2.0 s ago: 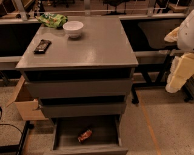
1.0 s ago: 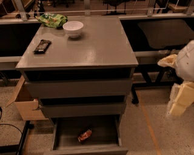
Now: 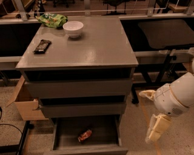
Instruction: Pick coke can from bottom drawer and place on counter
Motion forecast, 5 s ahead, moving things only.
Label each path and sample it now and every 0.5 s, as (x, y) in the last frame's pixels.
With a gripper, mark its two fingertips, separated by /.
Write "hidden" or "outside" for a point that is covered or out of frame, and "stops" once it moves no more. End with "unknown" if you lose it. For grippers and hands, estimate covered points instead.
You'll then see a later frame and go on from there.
robot gripper: (139, 94)/(148, 142) (125, 103)/(132, 148) (112, 111)/(118, 152) (105, 117)/(109, 154) (105, 119)/(108, 154) (104, 120)/(107, 154) (105, 121)/(106, 152) (101, 121)/(103, 149) (98, 121)/(99, 148) (96, 121)/(96, 146) (93, 120)/(93, 145)

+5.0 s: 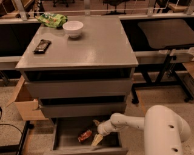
red coke can: (85, 136) (85, 136) (85, 136) (85, 136) (85, 136) (85, 136) (84, 136) (85, 135) (87, 134) (91, 134) (93, 131)
robot gripper: (93, 120)/(93, 145) (91, 120)/(90, 145) (89, 120)/(88, 144) (88, 120)/(87, 144) (86, 121)/(86, 145) (84, 123)/(84, 144) (82, 128)/(82, 142) (84, 129)/(84, 140) (87, 129)/(87, 139) (90, 128)/(90, 138) (93, 125)/(93, 135)

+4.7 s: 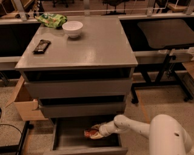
red coke can: (92, 133) (94, 129) (94, 129) (94, 129) (92, 127) (91, 124) (90, 120) (91, 118) (95, 111) (99, 101) (102, 95)
robot gripper: (91, 127)/(91, 138) (93, 124)/(93, 134) (94, 123)/(94, 133) (93, 123)/(94, 134) (91, 122)/(92, 133) (89, 118)/(92, 130) (87, 114)/(91, 127) (87, 112)/(91, 125) (90, 104)/(96, 117) (94, 95)/(101, 108) (96, 89)/(104, 101)

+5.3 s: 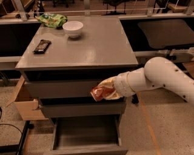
red coke can: (103, 92) (107, 81) (109, 70) (102, 59) (95, 49) (90, 42) (86, 39) (84, 40) (84, 41) (83, 42) (83, 45)
robot gripper: (98, 86)/(106, 99) (102, 75)/(110, 88) (103, 64)/(113, 76) (96, 52)/(106, 65) (90, 43)/(99, 56) (85, 36)/(94, 49) (82, 32)/(89, 45) (81, 33)/(86, 46) (80, 34)/(85, 47) (80, 36)/(85, 48) (79, 36)/(86, 51)

